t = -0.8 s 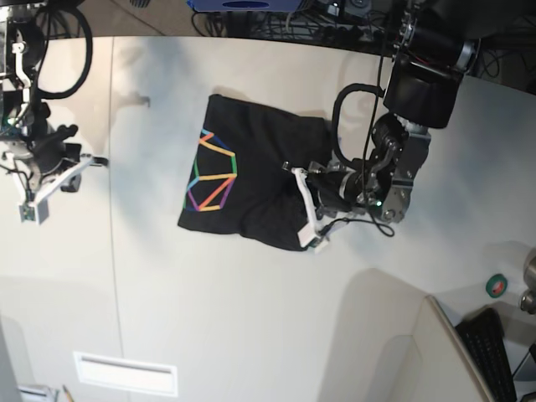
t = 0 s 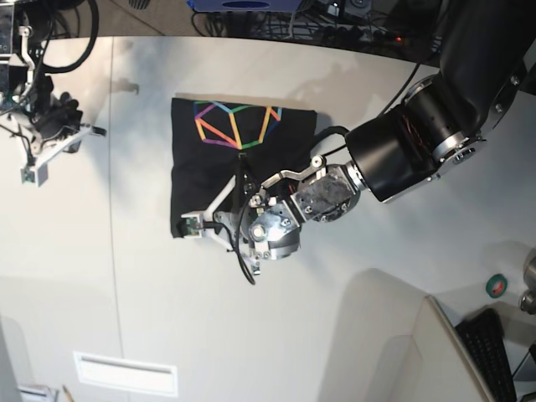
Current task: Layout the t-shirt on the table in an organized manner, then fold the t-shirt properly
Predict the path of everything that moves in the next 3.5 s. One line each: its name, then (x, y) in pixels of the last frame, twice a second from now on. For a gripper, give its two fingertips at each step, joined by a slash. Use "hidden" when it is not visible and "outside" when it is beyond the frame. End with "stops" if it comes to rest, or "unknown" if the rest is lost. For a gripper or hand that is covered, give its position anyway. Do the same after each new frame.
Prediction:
black t-shirt with colorful print: (241, 169) (242, 164) (243, 160) (244, 157) (247, 152) stops
robot's left gripper: (234, 211)/(233, 204) (235, 200)/(235, 193) (231, 260)/(228, 243) (286, 124)/(286, 124) (305, 131)/(305, 130) (386, 64)/(386, 64) outside outside
robot's right gripper: (72, 153)/(71, 153) (72, 149)/(71, 149) (94, 150)/(93, 150) (205, 129)/(205, 129) (211, 111)/(210, 111) (93, 30)/(92, 30) outside (156, 3)/(156, 3)

